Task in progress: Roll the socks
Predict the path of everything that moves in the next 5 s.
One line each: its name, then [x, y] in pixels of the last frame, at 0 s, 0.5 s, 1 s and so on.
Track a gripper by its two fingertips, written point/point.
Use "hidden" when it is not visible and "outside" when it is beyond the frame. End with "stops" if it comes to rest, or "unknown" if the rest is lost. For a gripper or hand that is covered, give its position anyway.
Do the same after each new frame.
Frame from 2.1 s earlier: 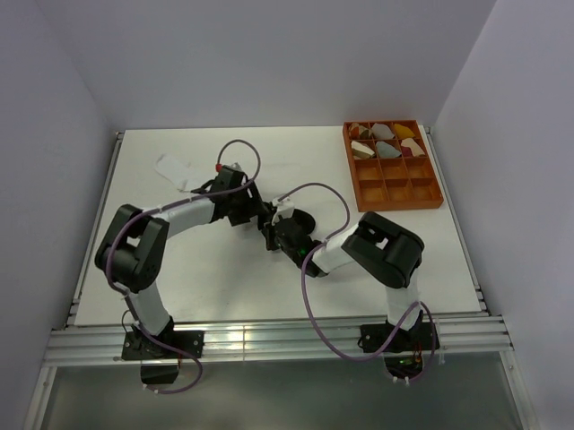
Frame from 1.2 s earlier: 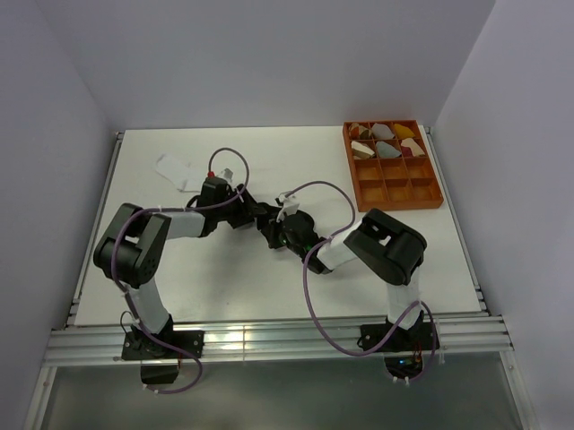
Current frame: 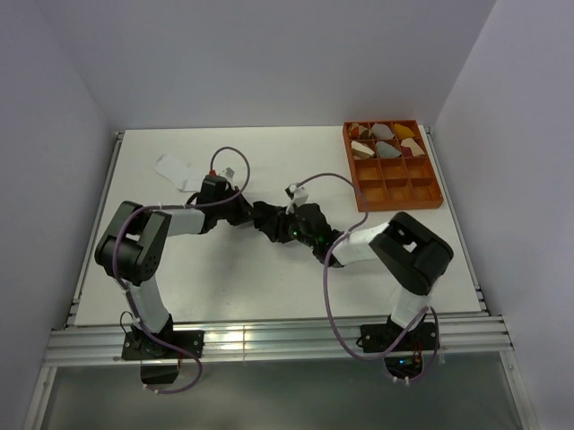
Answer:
robot's left gripper: [258, 215]/[258, 215] [257, 208]/[257, 208] [262, 208]/[263, 208] [264, 211]/[264, 211] [263, 211]/[264, 211] [263, 211]/[264, 211] [263, 211]/[263, 211] [264, 211]/[264, 211] [264, 211]/[264, 211] [263, 211]/[265, 211] [244, 213]/[259, 208]
robot's right gripper: [262, 227]/[270, 225] [281, 219]/[286, 220] [278, 214]/[283, 214] [279, 212]/[281, 213] [270, 206]/[275, 209] [270, 201]/[274, 205] [272, 193]/[277, 197] [269, 200]/[273, 205] [267, 201]/[270, 204] [269, 204]/[269, 204] [271, 207]/[271, 207]

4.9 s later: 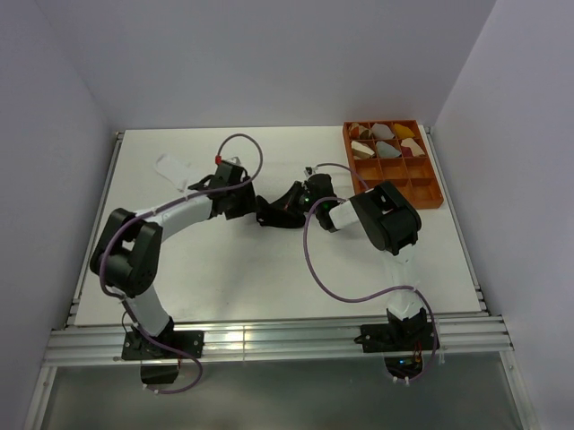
robot's left gripper: [244, 214]/[260, 209] [253, 212]/[265, 204] [256, 219]/[266, 212] [261, 218]/[265, 215] [260, 215]/[264, 213] [264, 213]/[270, 212] [266, 213]/[272, 214] [266, 214]/[272, 215] [269, 215]/[274, 216] [261, 218]/[278, 219] [249, 212]/[265, 205]
robot's right gripper: [271, 207]/[271, 207] [271, 207]/[271, 207] [271, 207]/[271, 207] [271, 207]/[271, 207] [274, 191]/[280, 193] [272, 198]/[278, 202] [274, 198]/[281, 203] [275, 199]/[281, 204] [275, 203]/[277, 205] stops

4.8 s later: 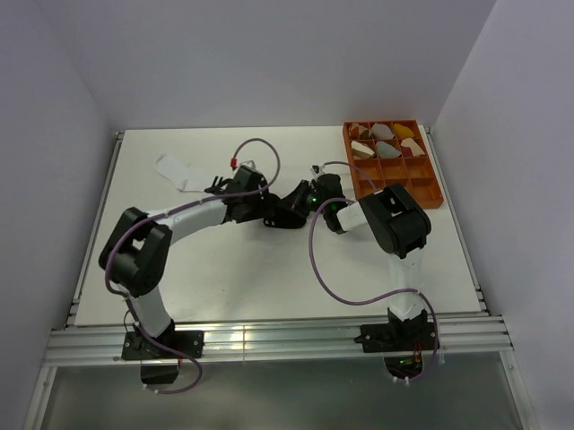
robot's left gripper: [252, 217]/[272, 212] [257, 213]/[270, 206] [263, 218]/[273, 212] [270, 216]/[270, 215] [268, 210]/[268, 210] [275, 211]/[275, 211] [276, 214]/[277, 214] [278, 215]/[278, 215] [270, 219]/[289, 223] [260, 214]/[276, 208] [273, 226]/[286, 220]
robot's right gripper: [276, 205]/[276, 205] [277, 205]/[277, 205] [277, 206]/[277, 206] [277, 206]/[278, 206] [279, 205]/[285, 209] [284, 197]/[289, 202] [286, 194]/[291, 201] [287, 199]/[287, 199] [289, 206]/[289, 206] stops

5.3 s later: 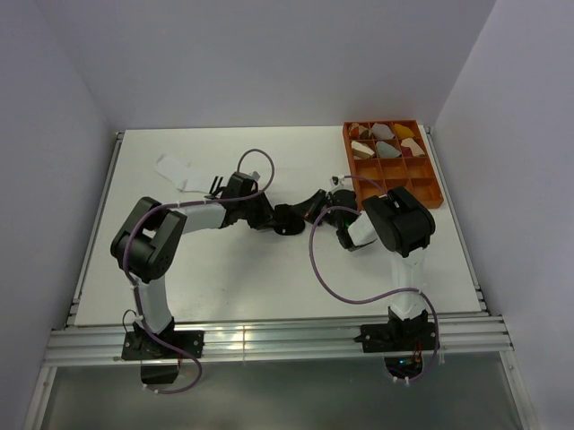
black sock: [288, 220] [290, 220] [293, 219] [295, 219] [299, 221] [287, 220] stops
robot's left gripper: [279, 225]/[282, 223] [280, 220]/[282, 220] [282, 218]/[283, 219] [282, 220]/[284, 220] [282, 221]/[285, 222] [268, 227]/[290, 229] [263, 218]/[284, 211] [268, 231]/[284, 221] [276, 231]/[289, 222] [278, 231]/[288, 224] [284, 231]/[288, 229]

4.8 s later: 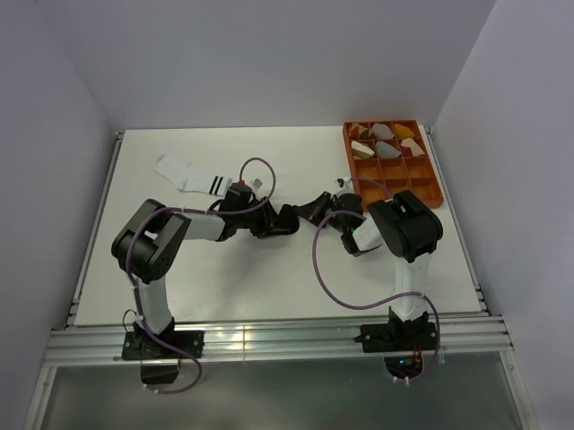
robot's right gripper: [295, 210]/[295, 210] [297, 208]/[297, 208] [299, 205]/[306, 210] [294, 209]/[304, 217] [294, 208]/[304, 218] [293, 205]/[303, 216] [309, 208]/[320, 216] [310, 204]/[322, 214] [296, 203]/[314, 219] [301, 208]/[314, 223] [287, 204]/[299, 216]

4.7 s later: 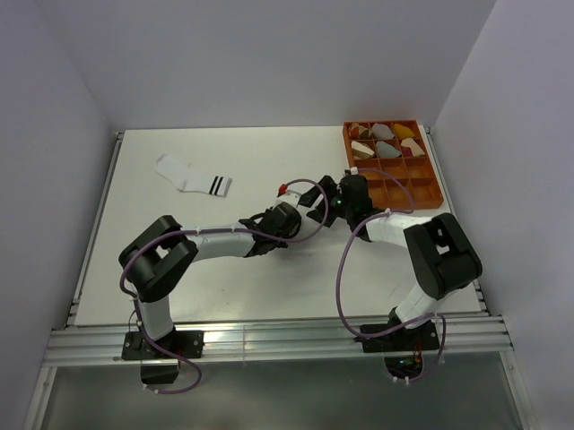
robot's left gripper: [277, 233]/[283, 235] [277, 233]/[283, 236] [277, 234]/[283, 236] [265, 234]/[283, 236] [254, 219]/[273, 213] [261, 232]/[273, 226] [265, 215]/[278, 211] [265, 231]/[280, 226] [256, 227]/[273, 222] [264, 216]/[280, 212] [266, 229]/[282, 226]
robot's right gripper: [295, 200]/[307, 213] [286, 210]/[296, 220] [292, 219]/[293, 221] [291, 220]/[291, 220] [286, 219]/[286, 219] stops

